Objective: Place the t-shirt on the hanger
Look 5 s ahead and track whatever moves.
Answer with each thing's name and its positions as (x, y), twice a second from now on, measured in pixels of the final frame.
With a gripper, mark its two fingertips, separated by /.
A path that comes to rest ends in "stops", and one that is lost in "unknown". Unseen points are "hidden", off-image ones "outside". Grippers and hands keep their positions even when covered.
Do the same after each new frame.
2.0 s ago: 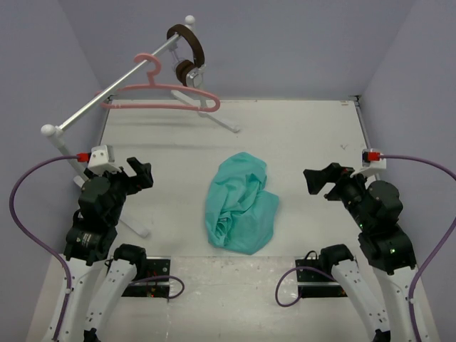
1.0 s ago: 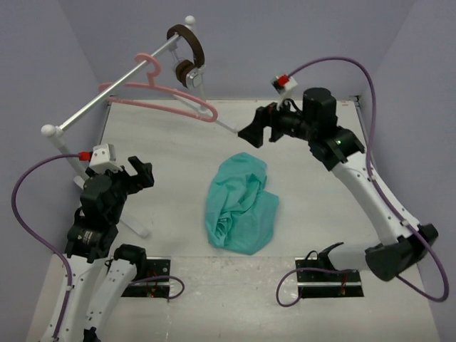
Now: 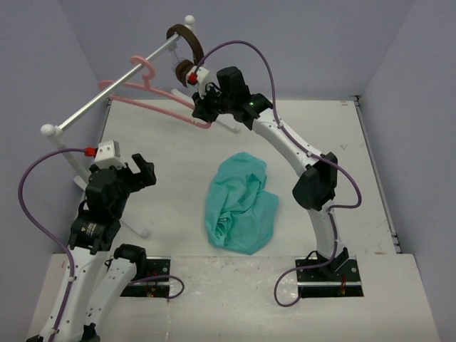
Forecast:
pink plastic hanger: (152, 98) (157, 97) (167, 89) (176, 91) (211, 104) (275, 125) (298, 145) (290, 151) (287, 153) (286, 155) (285, 156)
white clothes rack: (126, 128) (126, 128) (126, 128) (131, 136) stops
robot's left gripper: (125, 170)/(152, 164) (125, 170)/(152, 164) (127, 170)/(153, 164) (127, 170)/(153, 164) (129, 170)/(156, 165) (172, 179)/(196, 182) (215, 218)/(229, 228) (218, 212)/(228, 219) (211, 203)/(231, 215) (235, 214)/(241, 221) (228, 212)/(235, 219)
robot's right gripper: (193, 116)/(194, 114) (195, 115)/(196, 114) (203, 99)/(204, 98) (206, 113)/(207, 112) (225, 104)/(226, 103) (300, 148)/(302, 148) (322, 171)/(324, 171) (314, 176)/(316, 176) (312, 177)/(314, 176) stops

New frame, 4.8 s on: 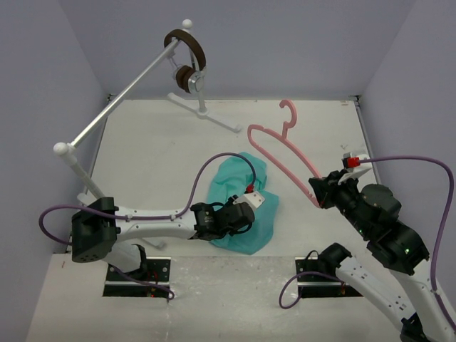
pink plastic hanger: (285, 155) (284, 157) (285, 158) (312, 150) (333, 148) (324, 153) (309, 156) (304, 159) (289, 174) (281, 187) (280, 193)
teal t-shirt: (240, 204) (240, 204) (246, 199) (248, 194) (247, 195) (247, 197) (247, 197) (247, 197) (248, 195) stops
robot's left gripper: (229, 213)/(236, 220) (221, 214)/(227, 220) (224, 202)/(224, 202) (262, 173)/(262, 173) (265, 207)/(273, 217) (226, 192)/(240, 199) (217, 225)/(232, 236) (224, 229)/(227, 230) (223, 189)/(223, 189) (231, 171)/(231, 171) (232, 163)/(232, 163)
robot's right gripper: (311, 178)/(312, 178) (309, 179)/(311, 178) (307, 181)/(308, 180) (344, 183)/(346, 182) (360, 185)/(362, 184) (352, 184)/(354, 184) (334, 182)/(336, 182) (329, 184)/(331, 183) (324, 197)/(326, 196) (323, 211)/(324, 210) (315, 212)/(317, 211)

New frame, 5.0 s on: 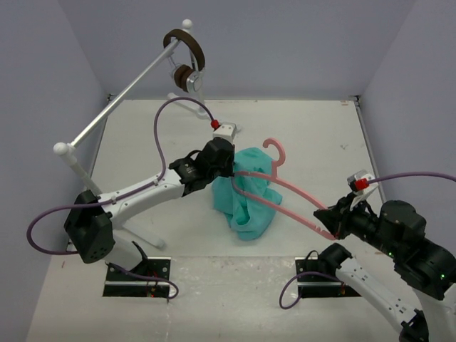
pink plastic hanger: (281, 192) (263, 173) (247, 156) (236, 143) (245, 130) (231, 155) (229, 155) (227, 162) (226, 169) (224, 167) (228, 159)
teal t-shirt: (247, 193) (241, 184) (237, 177) (230, 166) (232, 150) (226, 176) (220, 179) (219, 186) (219, 190) (218, 192) (217, 194)
robot's left gripper: (232, 164)/(232, 164) (234, 142)/(234, 142) (234, 134)/(234, 134) (227, 136)/(243, 146) (173, 89)/(209, 107) (188, 111)/(207, 143) (206, 158)/(209, 174) (183, 147)/(196, 179) (199, 151)/(206, 173) (204, 175)/(204, 175) (210, 164)/(210, 165)
robot's right gripper: (316, 211)/(317, 210) (300, 184)/(301, 183) (276, 175)/(277, 174) (270, 173)/(271, 172) (283, 161)/(284, 160) (278, 169)/(279, 167) (278, 167)/(278, 165) (280, 165)/(280, 163) (281, 170)/(281, 168) (280, 168)/(280, 165) (284, 143)/(298, 126)

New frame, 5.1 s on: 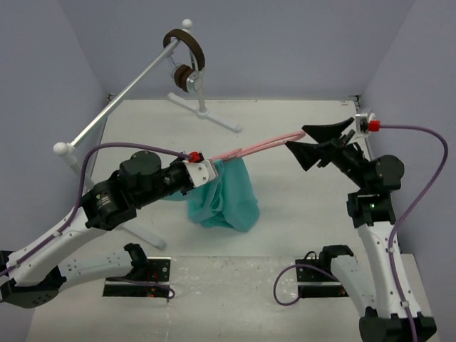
pink plastic hanger: (229, 158) (223, 141) (218, 135) (218, 135) (218, 135) (215, 135) (222, 144) (242, 143) (270, 132) (281, 155) (284, 176)
teal t-shirt: (217, 194) (215, 187) (213, 184) (213, 184) (212, 184) (212, 184) (233, 174) (250, 166) (264, 160) (282, 176) (281, 193)
robot's left gripper: (211, 164)/(211, 164) (209, 153)/(210, 154) (207, 145)/(207, 145) (209, 147)/(209, 148) (208, 147)/(208, 147) (206, 147)/(206, 148) (205, 159)/(205, 160) (217, 165)/(217, 166) (255, 136)/(255, 136) (258, 152)/(258, 153) (259, 177)/(259, 178)
robot's right gripper: (287, 142)/(303, 127) (241, 175)/(252, 173) (216, 188)/(224, 186) (218, 183)/(224, 182) (219, 185)/(224, 184) (221, 186)/(222, 186) (294, 136)/(294, 136) (312, 111)/(313, 111) (285, 125)/(286, 125) (306, 148)/(322, 141) (268, 155)/(269, 153)

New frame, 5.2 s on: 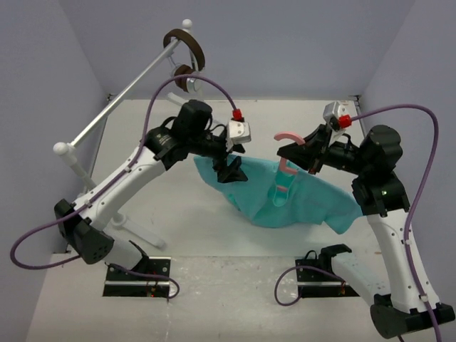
pink plastic hanger: (286, 176) (293, 169) (295, 165) (294, 160) (292, 154) (289, 152) (273, 166) (263, 173) (254, 169) (239, 161) (222, 155)
teal t-shirt: (279, 192) (284, 186) (286, 184) (285, 181) (283, 178) (281, 177) (271, 189) (264, 194) (258, 191) (244, 187) (226, 185)
robot's left gripper: (245, 154)/(247, 179) (207, 139)/(208, 140) (193, 129)/(206, 143) (209, 145)/(209, 145) (181, 128)/(181, 128) (177, 117)/(201, 132) (244, 108)/(242, 139) (263, 129)/(262, 138) (262, 135)/(262, 135) (233, 122)/(233, 122) (221, 121)/(221, 121)
robot's right gripper: (278, 151)/(279, 150) (289, 144)/(290, 142) (292, 139)/(292, 138) (291, 138)/(292, 137) (296, 125)/(297, 124) (292, 126)/(292, 125) (268, 145)/(268, 144) (255, 150)/(255, 149) (254, 150)/(254, 149) (286, 150)/(303, 137) (295, 165)/(315, 158)

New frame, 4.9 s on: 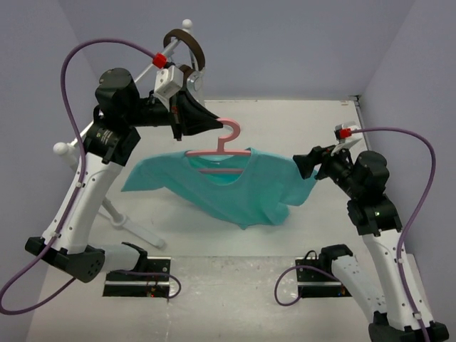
pink plastic hanger: (222, 156) (222, 153) (222, 152) (222, 158) (222, 159) (200, 139) (174, 116) (147, 104) (148, 107) stops
teal t-shirt: (227, 185) (225, 183) (222, 182) (228, 186) (229, 187) (213, 175) (195, 161) (167, 147) (169, 149) stops
robot's left gripper: (223, 123)/(223, 123) (220, 118)/(220, 118) (220, 117)/(220, 117) (221, 128)/(221, 128) (222, 126)/(222, 126) (190, 64)/(209, 87) (92, 103)/(124, 119) (77, 111)/(114, 127) (100, 121)/(134, 133) (95, 151)/(129, 155) (90, 182)/(121, 175)
robot's right gripper: (295, 156)/(315, 150) (298, 168)/(318, 161) (292, 178)/(304, 163) (274, 174)/(278, 156) (268, 173)/(268, 172) (265, 169)/(265, 168) (221, 140)/(222, 139) (179, 124)/(180, 124) (178, 133)/(182, 129) (221, 133)/(247, 119) (337, 180)/(364, 181)

